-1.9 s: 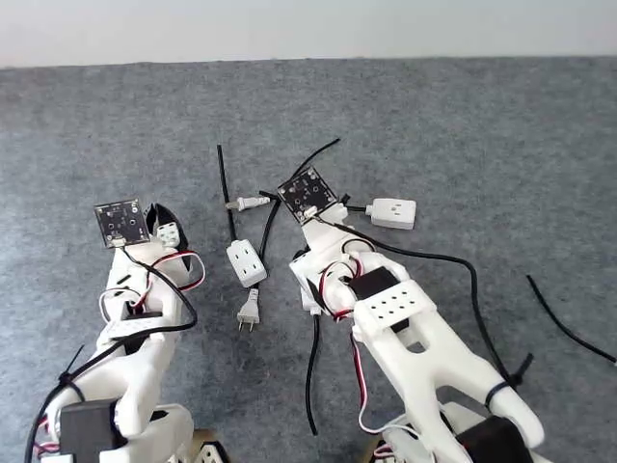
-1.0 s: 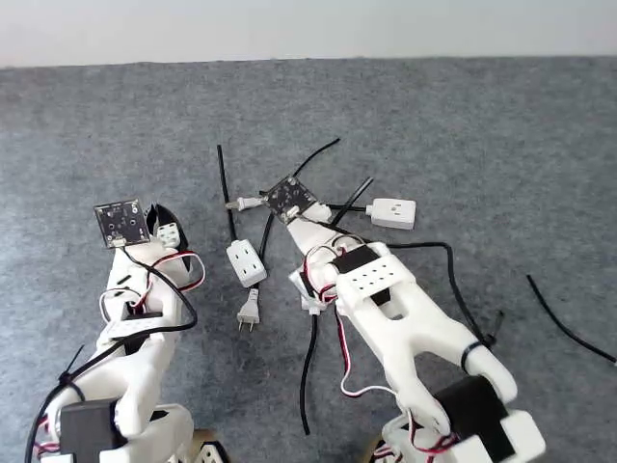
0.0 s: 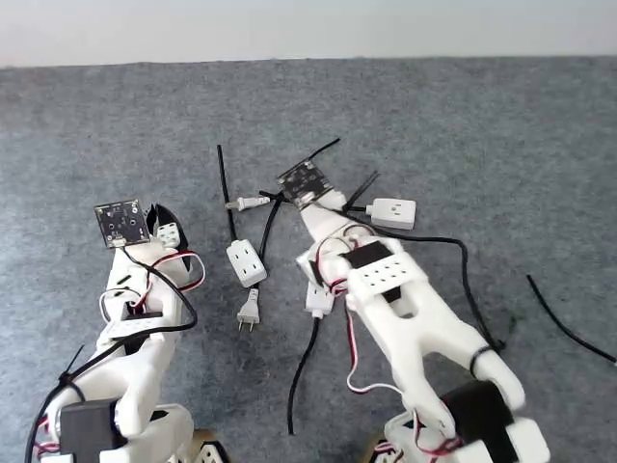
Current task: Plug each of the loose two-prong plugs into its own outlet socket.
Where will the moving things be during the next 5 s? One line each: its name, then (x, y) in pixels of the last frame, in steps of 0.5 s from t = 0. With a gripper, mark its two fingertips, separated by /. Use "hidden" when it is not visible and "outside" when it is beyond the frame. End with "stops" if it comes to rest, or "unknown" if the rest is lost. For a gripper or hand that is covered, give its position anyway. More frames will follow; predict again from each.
white outlet socket with plug inserted: (322, 291) (377, 286) (423, 286) (444, 290) (454, 287) hidden hidden hidden (459, 287) stops
white connected plug with black cord: (330, 262) (395, 261) (443, 266) (460, 270) (476, 271) (483, 273) stops
left gripper: (152, 204)/(157, 203) (152, 204)/(157, 203) (152, 204)/(157, 203) (152, 204)/(157, 203) (152, 205)/(162, 203) (157, 218)/(180, 207) (160, 226)/(191, 210) stops
right gripper: (325, 244)/(335, 238) (407, 243)/(419, 242) (502, 252)/(519, 259) outside (485, 223)/(520, 231) (452, 207)/(483, 223) (414, 196)/(443, 216) (387, 196)/(418, 213) (361, 197)/(392, 209) (335, 204)/(359, 196) (310, 208)/(326, 182)

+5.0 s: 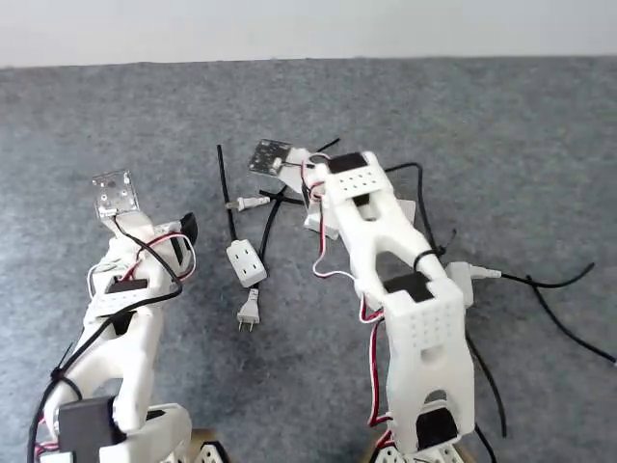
white outlet socket with black cord: (391, 213) (391, 213) (391, 213) (391, 213) (386, 213) (373, 210) (381, 201) (377, 210) (353, 246) (330, 283) (328, 297)
right gripper: (310, 208)/(326, 182) (288, 205)/(300, 179) (282, 205)/(290, 181) (279, 199)/(283, 189) (283, 187)/(287, 181) (305, 157)/(310, 150) (357, 135)/(363, 131) (385, 133)/(392, 130) (377, 160)/(384, 158) (369, 186)/(376, 185) (384, 200)/(392, 200)

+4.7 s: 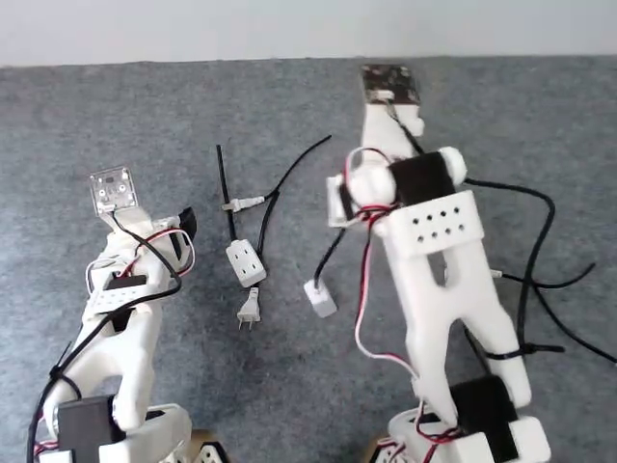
white outlet socket with black cord: (320, 298) (333, 297) (346, 295) (349, 295) stops
left gripper: (158, 223)/(190, 206) (158, 223)/(190, 206) (158, 223)/(190, 206) (159, 228)/(193, 213) (160, 234)/(197, 222) (162, 241)/(201, 231) (189, 283)/(232, 282) (218, 302)/(264, 306) (191, 296)/(234, 288) (171, 293)/(211, 278) (155, 290)/(193, 271)
right gripper: (365, 197)/(373, 196) (396, 202)/(404, 202) (426, 208)/(434, 209) (422, 219)/(437, 220) (410, 231)/(432, 231) (398, 244)/(427, 243) (405, 262)/(435, 261) (408, 269)/(438, 268) (374, 270)/(404, 265) (333, 271)/(361, 265) (292, 272)/(318, 266)

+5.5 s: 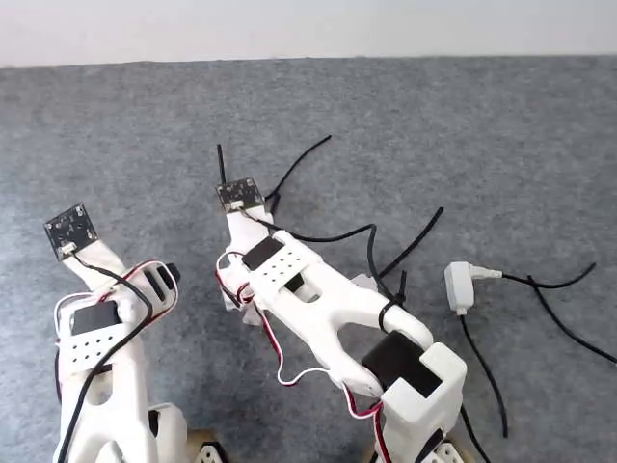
white outlet socket with black cord: (246, 262) (245, 262) (244, 262) (244, 262) (244, 262) (230, 263) (209, 263) stops
white two-prong plug with black cord: (253, 310) (254, 311) (255, 313) (254, 313) (253, 313) (269, 314) (321, 316) (408, 322) (462, 326) stops
left gripper: (140, 288)/(175, 265) (140, 288)/(175, 265) (140, 288)/(175, 264) (140, 287)/(175, 263) (140, 287)/(176, 264) (141, 287)/(176, 264) (167, 287)/(205, 272) (233, 286)/(278, 291) (284, 285)/(330, 305) (314, 284)/(352, 313) (337, 285)/(368, 315)
right gripper: (251, 273)/(276, 266) (253, 272)/(274, 266) (254, 271)/(271, 266) (254, 269)/(267, 265) (256, 267)/(265, 264) (269, 267)/(278, 263) (321, 271)/(330, 269) (418, 281)/(427, 282) (477, 288)/(486, 291) stops

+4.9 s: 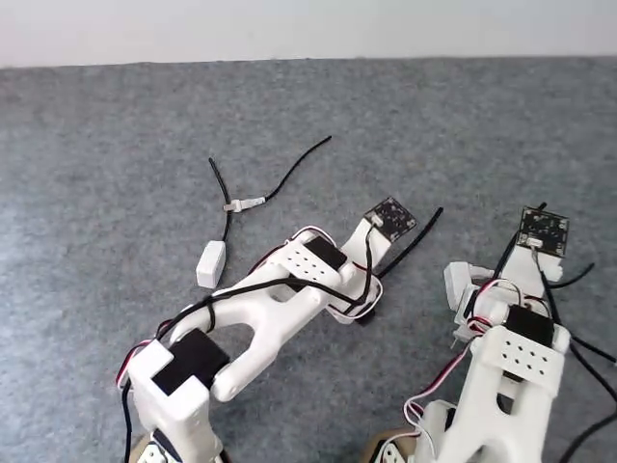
white outlet socket with black cord: (351, 295) (343, 297) (302, 268) (310, 277) stops
white two-prong plug with black cord: (465, 327) (465, 327) (462, 326) (462, 326) (462, 326) (462, 326) (448, 322) (415, 308) (401, 297) (401, 288) (406, 289)
left gripper: (338, 284)/(370, 319) (330, 289)/(362, 297) (287, 265)/(318, 267) (297, 273)/(327, 275) (300, 271)/(332, 273) (297, 272)/(336, 275) (288, 271)/(335, 281) (222, 282)/(267, 287) (170, 286)/(213, 282) stops
right gripper: (480, 288)/(489, 291) (480, 288)/(489, 291) (477, 287)/(486, 290) (477, 287)/(486, 290) (477, 287)/(486, 290) (477, 287)/(486, 290) (461, 284)/(469, 287) (419, 270)/(428, 270) (400, 260)/(409, 259) (394, 249)/(408, 246) (395, 250)/(416, 246)

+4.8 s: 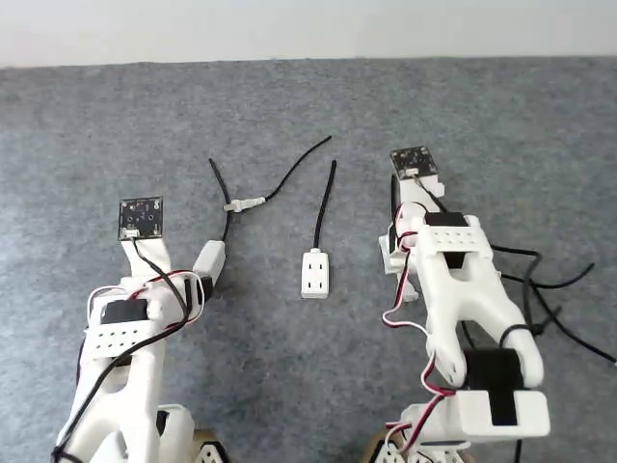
white two-prong plug with black cord: (406, 288) (406, 289) (406, 289) (406, 288) (405, 289) (403, 292) (402, 295) (367, 285) (320, 291) (304, 313) (300, 318)
left gripper: (170, 286)/(212, 282) (170, 286)/(212, 282) (169, 286)/(211, 282) (169, 286)/(211, 282) (169, 286)/(211, 282) (169, 286)/(211, 282) (169, 286)/(211, 282) (169, 285)/(211, 280) (174, 282)/(215, 279) (181, 270)/(221, 269) (187, 244)/(226, 243)
right gripper: (395, 247)/(415, 242) (394, 256)/(417, 251) (394, 259)/(417, 253) (393, 259)/(417, 254) (393, 265)/(411, 259) (393, 268)/(408, 263) (393, 270)/(406, 266) (359, 258)/(371, 254) (308, 264)/(320, 259) (289, 289)/(299, 283) (285, 297)/(294, 289)

